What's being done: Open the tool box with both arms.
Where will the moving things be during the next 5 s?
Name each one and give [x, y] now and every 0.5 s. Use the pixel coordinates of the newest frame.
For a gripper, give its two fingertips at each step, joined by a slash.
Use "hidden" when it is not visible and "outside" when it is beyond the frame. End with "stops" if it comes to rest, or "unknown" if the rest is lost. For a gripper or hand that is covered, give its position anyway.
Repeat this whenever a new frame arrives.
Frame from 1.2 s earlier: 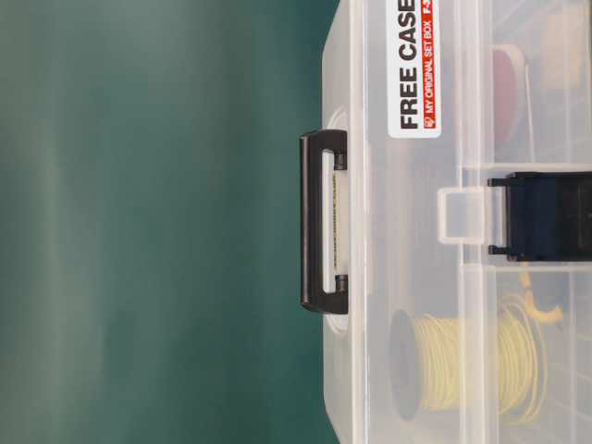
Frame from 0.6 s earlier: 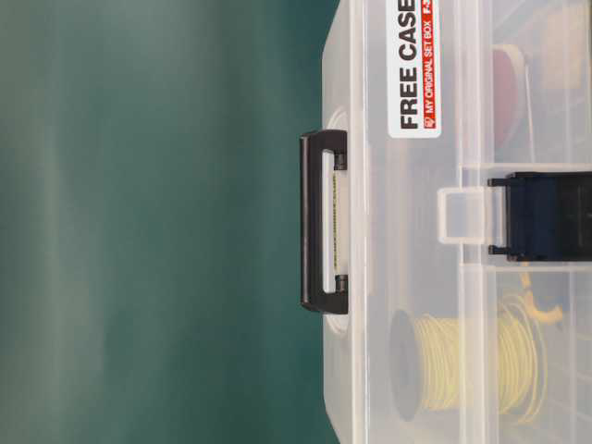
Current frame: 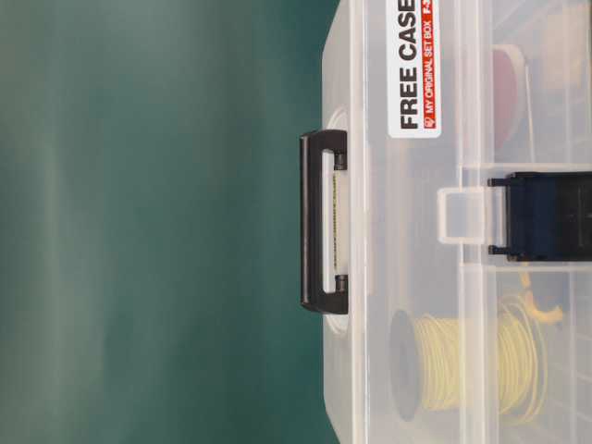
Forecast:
clear plastic toolbox lid: [403, 220] [403, 220] [404, 219] [396, 218] [365, 219] [324, 221] [304, 222] [289, 223] [287, 225] [291, 227] [295, 228]
left gripper: outside outside outside outside outside outside outside [243, 7]/[253, 6] [242, 24]/[252, 22] [248, 47]/[257, 43] [258, 55]/[268, 51]
right gripper: outside outside outside outside outside outside outside [275, 435]/[284, 434] [276, 424]/[286, 425] [283, 411]/[293, 414] [289, 406]/[300, 410]

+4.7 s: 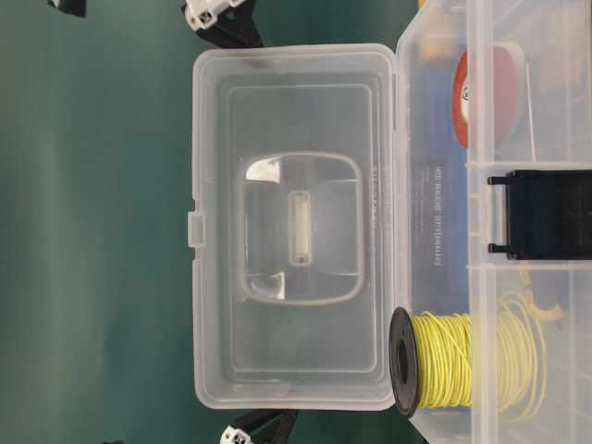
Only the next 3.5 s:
clear plastic toolbox lid: [293, 228] [297, 228] [324, 228] stops
left gripper: [253, 55]/[262, 51] [262, 55]/[272, 51] [249, 11]/[257, 6] [253, 28]/[263, 18] [261, 41]/[281, 15] outside outside outside
right gripper: [287, 407]/[297, 411] [291, 406]/[302, 410] outside [289, 425]/[301, 433] [297, 418]/[318, 438] outside outside outside

